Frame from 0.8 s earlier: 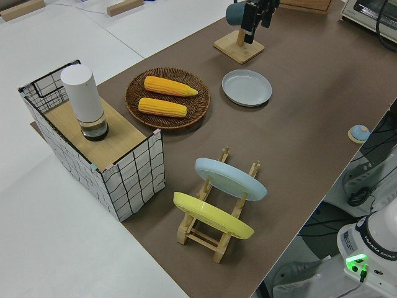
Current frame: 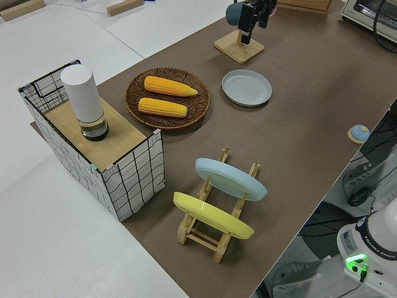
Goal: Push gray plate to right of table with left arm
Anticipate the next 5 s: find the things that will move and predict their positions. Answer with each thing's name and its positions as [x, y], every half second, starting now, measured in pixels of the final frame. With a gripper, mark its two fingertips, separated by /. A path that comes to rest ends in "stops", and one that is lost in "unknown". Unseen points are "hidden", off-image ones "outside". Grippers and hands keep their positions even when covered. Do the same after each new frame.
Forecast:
black robot gripper: [245, 43]/[262, 27] [237, 50]/[253, 33] [233, 63]/[247, 47] [230, 80]/[242, 64] [229, 92]/[239, 78] [230, 99]/[238, 88] [231, 103]/[237, 95] [233, 103]/[236, 99] [234, 102]/[237, 98] [235, 101]/[237, 98] [238, 100]/[239, 96]

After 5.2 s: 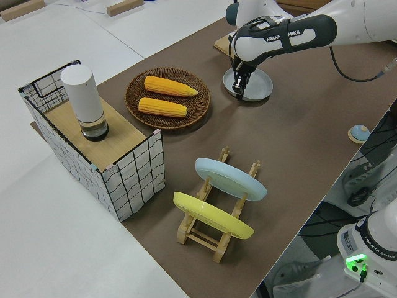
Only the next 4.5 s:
gray plate: [248, 84] [266, 74] [283, 70] [299, 65] [305, 64] [310, 63] stops
black robot gripper: [239, 99]/[240, 96] [259, 89]/[260, 86] [279, 84]/[280, 81] [297, 79]/[298, 76] [302, 79]/[305, 75] [307, 79]/[311, 74] [305, 78]/[311, 70] [286, 67]/[295, 56] [266, 56]/[279, 42] [248, 46]/[265, 29]

